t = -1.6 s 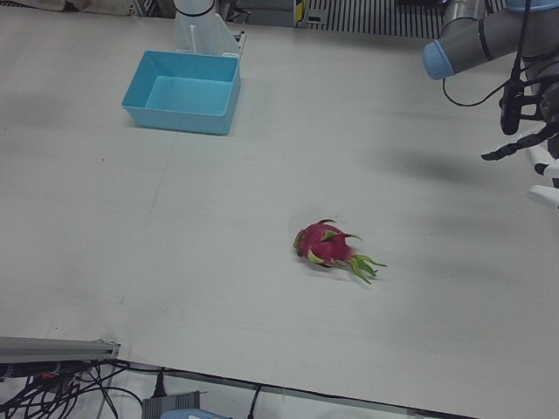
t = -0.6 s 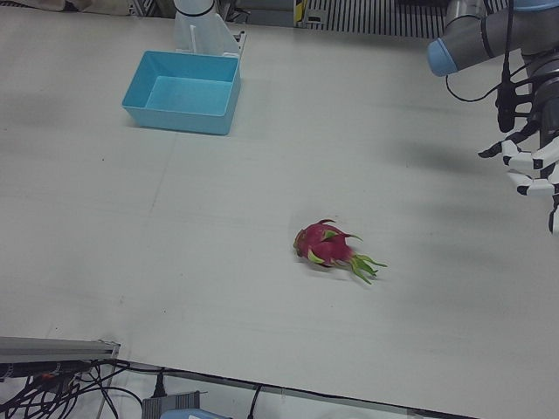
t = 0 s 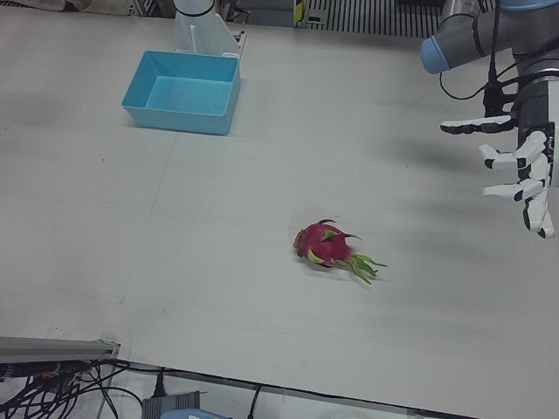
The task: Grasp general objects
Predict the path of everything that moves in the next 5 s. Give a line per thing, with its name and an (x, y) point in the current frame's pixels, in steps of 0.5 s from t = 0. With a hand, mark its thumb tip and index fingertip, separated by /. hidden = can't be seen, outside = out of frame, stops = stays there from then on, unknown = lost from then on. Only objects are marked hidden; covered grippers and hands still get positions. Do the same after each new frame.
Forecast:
five-fingered robot hand: (442, 127)/(488, 164) (397, 168)/(405, 205) (352, 209)/(321, 245) (332, 224)/(291, 257) (328, 222)/(294, 252) (324, 221)/(296, 246) (318, 221)/(289, 248) (310, 221)/(279, 252) (303, 221)/(268, 256) (309, 223)/(274, 257) (315, 226)/(282, 259)

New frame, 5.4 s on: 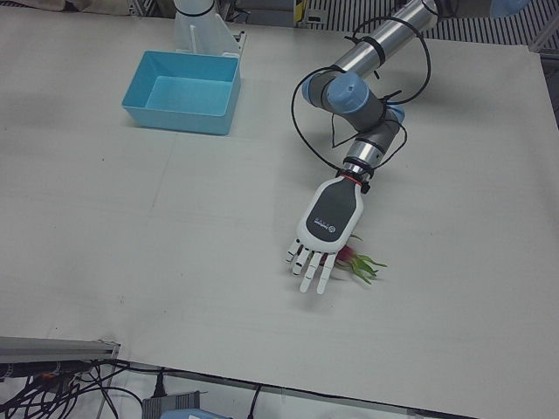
pink dragon fruit: (332, 249) (332, 248) (333, 248) (333, 247) (334, 246) (334, 246) (330, 244) (315, 233) (278, 203) (244, 169) (213, 123)
five-fingered robot hand: (319, 228)/(287, 262) (322, 228)/(292, 261) (325, 229)/(297, 261) (326, 229)/(299, 262) (327, 230)/(300, 264) (328, 231)/(303, 263) (324, 229)/(299, 260) (311, 219)/(283, 249) (279, 192)/(246, 217) (246, 159)/(210, 180) (216, 114)/(179, 126)

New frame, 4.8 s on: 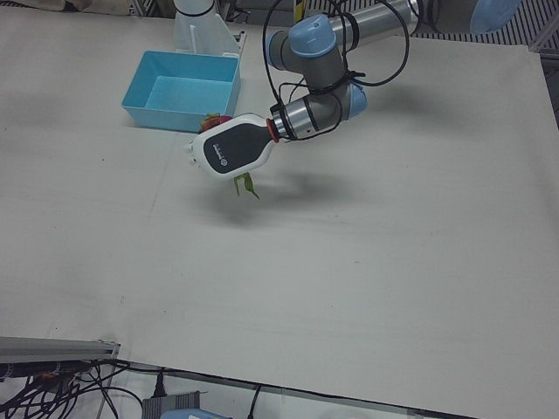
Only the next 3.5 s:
pink dragon fruit: (226, 147) (197, 93) (168, 39) (154, 20) (161, 23) (171, 28) (189, 63) (201, 88)
five-fingered robot hand: (228, 137)/(192, 155) (202, 85)/(164, 90) (175, 32)/(135, 25) (162, 15)/(123, 4) (170, 20)/(128, 7) (181, 26)/(135, 11) (177, 31)/(122, 13) (174, 35)/(112, 15)

